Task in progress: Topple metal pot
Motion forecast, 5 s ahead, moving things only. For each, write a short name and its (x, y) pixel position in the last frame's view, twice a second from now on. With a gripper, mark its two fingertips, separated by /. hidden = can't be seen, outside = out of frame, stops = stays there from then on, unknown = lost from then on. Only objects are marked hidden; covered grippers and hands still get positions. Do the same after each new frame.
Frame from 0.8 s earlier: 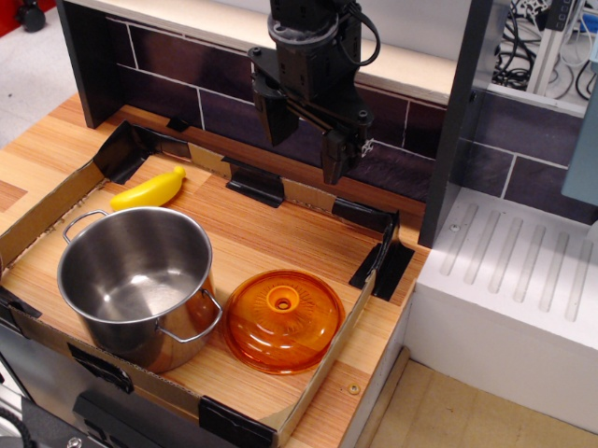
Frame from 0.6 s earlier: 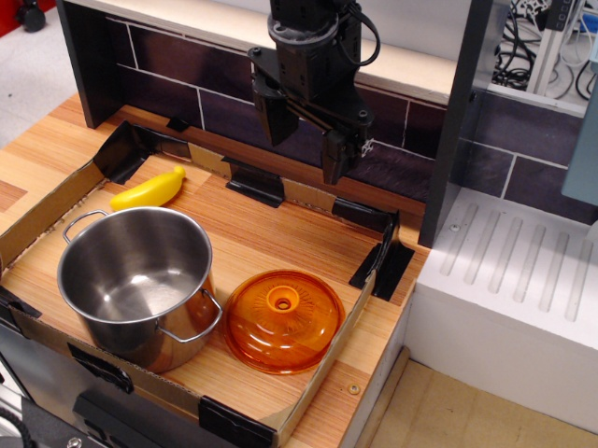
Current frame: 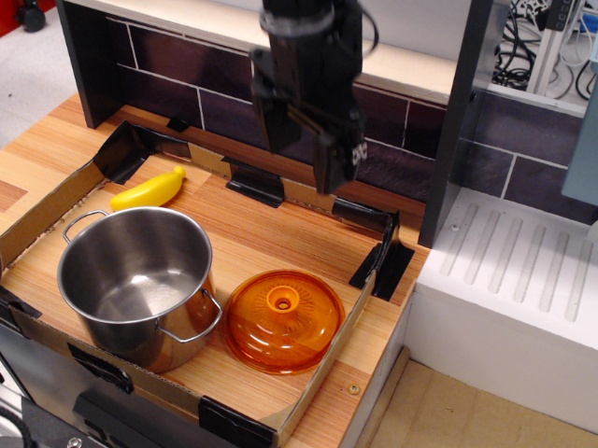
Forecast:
metal pot: (140, 287) (140, 287) (140, 287) (140, 287) (140, 287) (140, 287) (140, 286) (137, 272) (130, 256) (124, 249) (122, 242)
black robot gripper: (327, 191)/(278, 151) (240, 199)/(229, 156) (145, 248)/(171, 191) (89, 304)/(132, 237) (76, 348)/(123, 272) (90, 371)/(127, 299) (105, 355)/(121, 320) (113, 314)/(120, 298) (111, 264)/(117, 250) (113, 233)/(119, 221) (125, 215)/(130, 205)

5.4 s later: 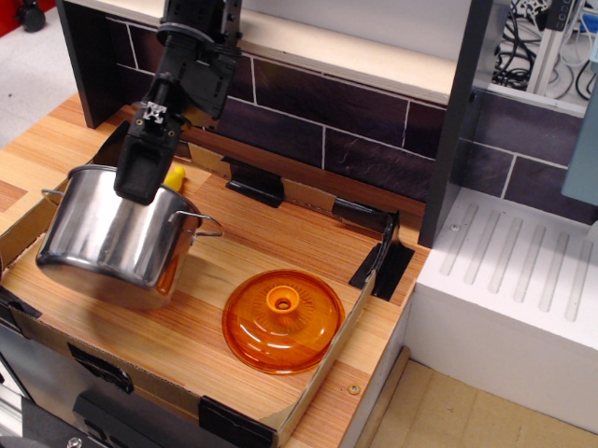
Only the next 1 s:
metal pot: (121, 237) (137, 222) (148, 213)
black robot gripper: (134, 200)/(138, 191) (155, 184)/(161, 168) (170, 173)/(178, 145)

